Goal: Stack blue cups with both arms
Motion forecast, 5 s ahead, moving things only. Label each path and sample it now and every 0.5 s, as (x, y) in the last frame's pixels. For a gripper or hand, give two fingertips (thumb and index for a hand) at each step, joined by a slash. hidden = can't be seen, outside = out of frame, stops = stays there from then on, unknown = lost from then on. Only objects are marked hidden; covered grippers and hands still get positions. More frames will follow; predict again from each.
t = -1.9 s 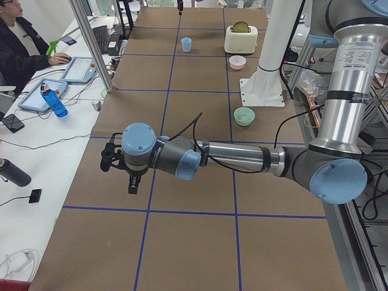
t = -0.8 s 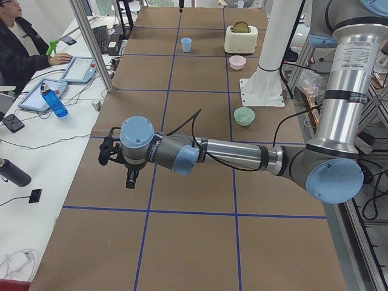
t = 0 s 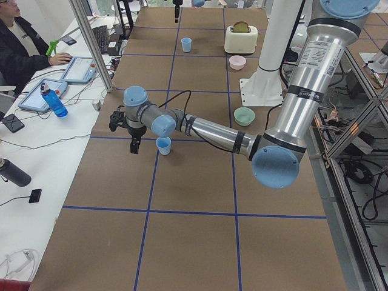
light blue cup: (164, 146) (164, 146) (164, 146) (164, 146) (164, 146) (164, 143) (164, 132) (165, 120) (172, 105) (178, 90) (180, 87)
left gripper: (134, 153)/(135, 150) (143, 153)/(144, 150) (152, 153)/(153, 150) (156, 153)/(156, 149) (159, 153)/(160, 148) (162, 149)/(162, 144) (162, 137)/(162, 131) (162, 124)/(163, 118) (170, 108)/(171, 102) (179, 93)/(178, 87) (180, 90)/(180, 84)
right gripper: (176, 22)/(176, 21) (180, 23)/(180, 22) (183, 24)/(183, 23) (183, 25)/(183, 24) (183, 25)/(183, 24) (184, 26)/(184, 25) (185, 30)/(185, 28) (186, 33)/(186, 31) (185, 35)/(185, 33) (184, 37)/(184, 35) (185, 39)/(185, 37)
human hand on the left: (65, 56)/(71, 58) (44, 42)/(48, 43) (24, 29)/(27, 29) (32, 32)/(36, 32) (40, 35)/(45, 35) (47, 37)/(52, 38) (52, 39)/(57, 41) (57, 41)/(62, 43) stops

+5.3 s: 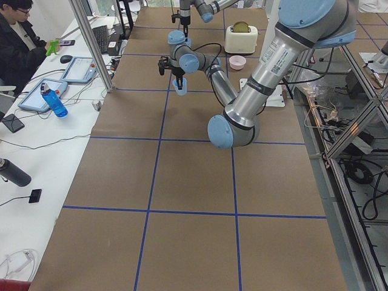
light blue cup: (180, 87) (183, 86) (186, 85) stops
light blue cup: (186, 45) (182, 42) (177, 39) (175, 37) (177, 41) (182, 52) (187, 63) (189, 69) (189, 72) (190, 75) (189, 80)
left gripper: (180, 90)/(180, 84) (183, 89)/(184, 83) (187, 87)/(187, 82) (189, 87)/(189, 82) (185, 94)/(186, 89) (174, 109)/(175, 105) (163, 125)/(165, 122) (159, 133)/(162, 131) (160, 137)/(162, 135) (160, 140)/(163, 139) (160, 140)/(163, 139)
right gripper: (186, 41)/(186, 38) (181, 38)/(181, 35) (177, 35)/(177, 32) (175, 33)/(175, 31) (177, 38)/(177, 35) (183, 48)/(182, 45) (188, 59)/(187, 56) (190, 64)/(189, 61) (191, 66)/(190, 63) (191, 69)/(190, 66) (190, 70)/(189, 67)

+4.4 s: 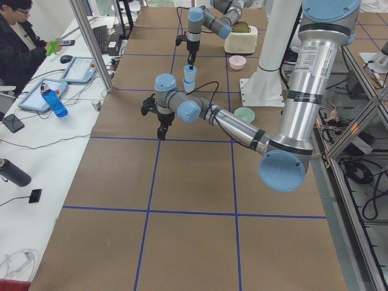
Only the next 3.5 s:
light blue cup: (190, 74) (189, 79) (189, 82) stops
left gripper: (160, 140)/(163, 139) (160, 140)/(163, 139) (160, 140)/(163, 139) (156, 145)/(159, 144) (144, 166)/(148, 164) (132, 186)/(138, 184) (125, 198)/(132, 195) (125, 200)/(132, 197)
right gripper: (191, 69)/(190, 65) (190, 70)/(189, 67) (186, 69)/(186, 66) (179, 63)/(180, 61) outside outside outside outside

